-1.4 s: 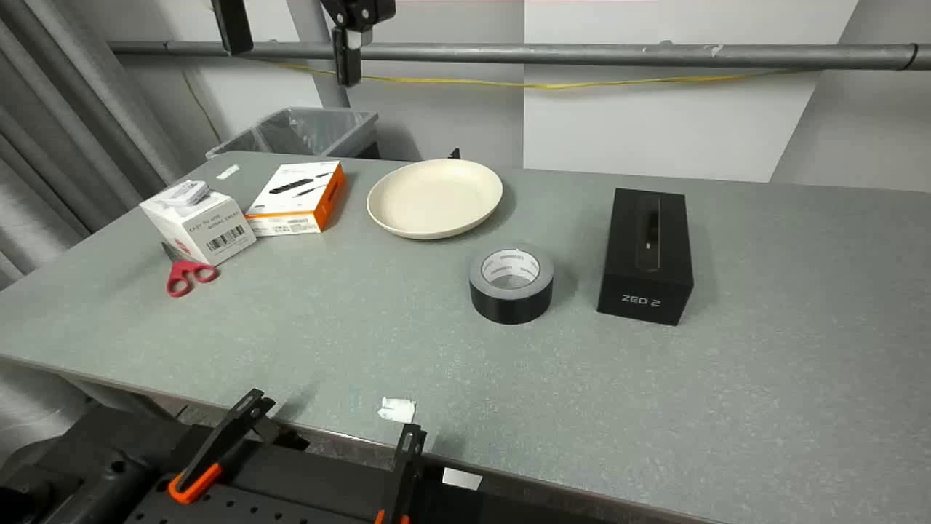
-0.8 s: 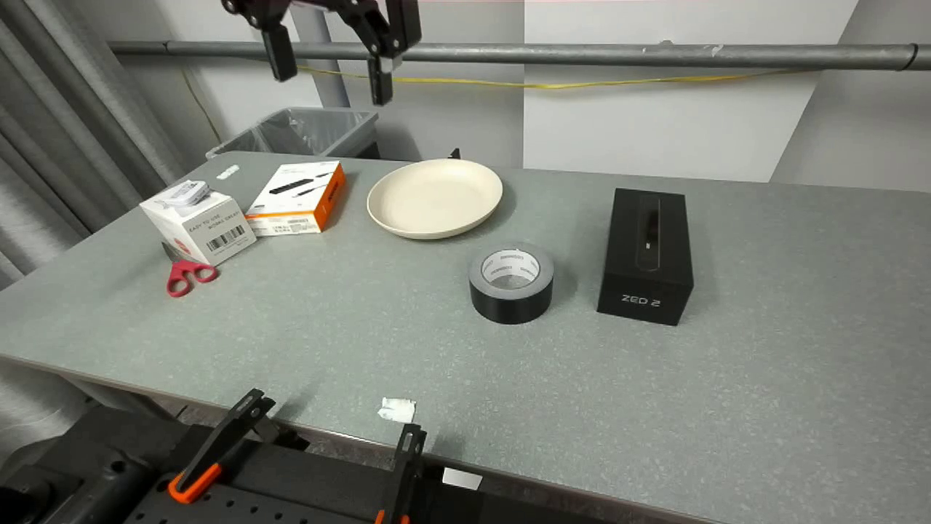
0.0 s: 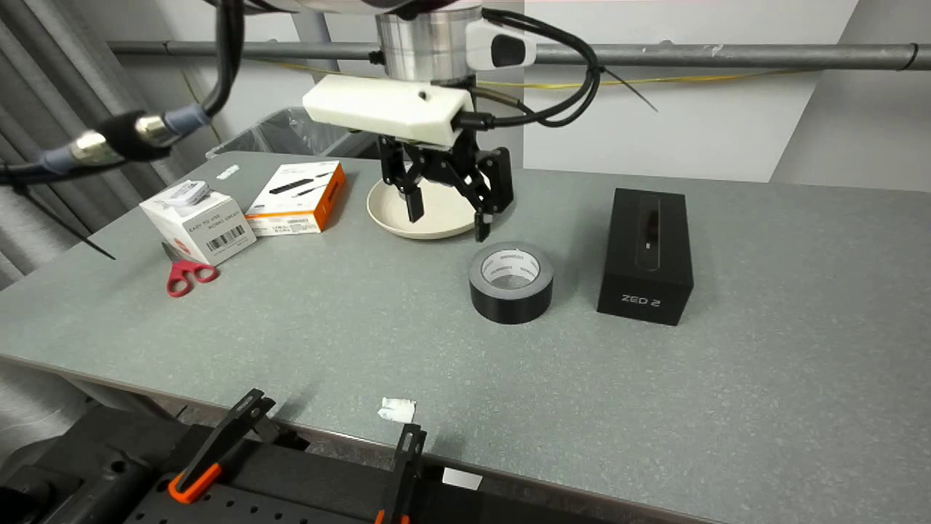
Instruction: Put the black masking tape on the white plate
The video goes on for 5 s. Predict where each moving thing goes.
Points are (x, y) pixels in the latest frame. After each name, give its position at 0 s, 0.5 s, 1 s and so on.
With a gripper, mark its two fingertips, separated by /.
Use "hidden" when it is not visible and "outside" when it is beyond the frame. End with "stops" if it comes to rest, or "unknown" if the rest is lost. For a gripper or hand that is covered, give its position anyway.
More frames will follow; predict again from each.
black tape roll: (511, 284) (511, 284) (511, 284) (511, 283) (514, 279) (512, 260) (490, 195) (469, 170) (463, 166) (452, 175) (442, 184)
robot gripper: (416, 220)/(482, 240) (427, 232)/(487, 254) (438, 245)/(493, 267) (450, 255)/(497, 277) (468, 256)/(497, 273) (479, 243)/(492, 255) (457, 182)/(470, 192) (436, 155)/(449, 166) (430, 151)/(443, 163) (423, 162)/(434, 172) (416, 173)/(425, 181)

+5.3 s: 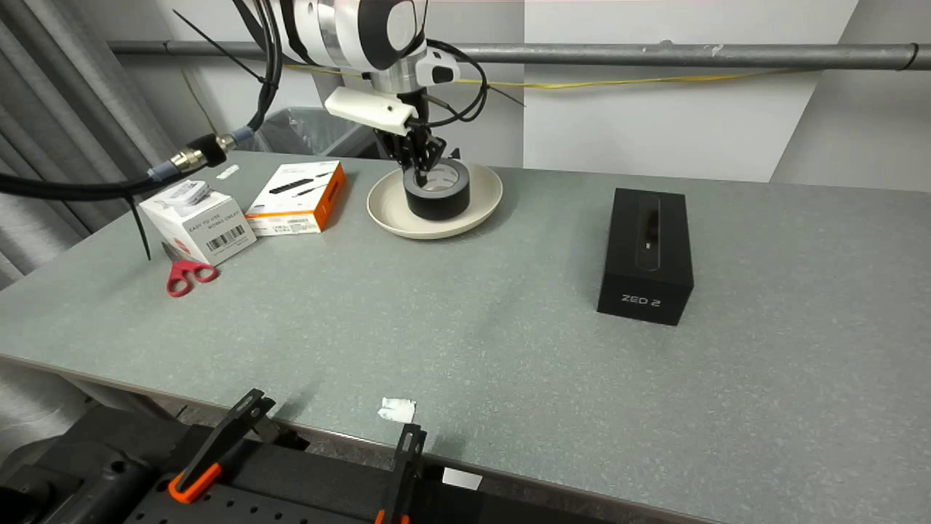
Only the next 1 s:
robot gripper: (412, 179)/(420, 186) (402, 174)/(426, 184) (393, 165)/(431, 178)

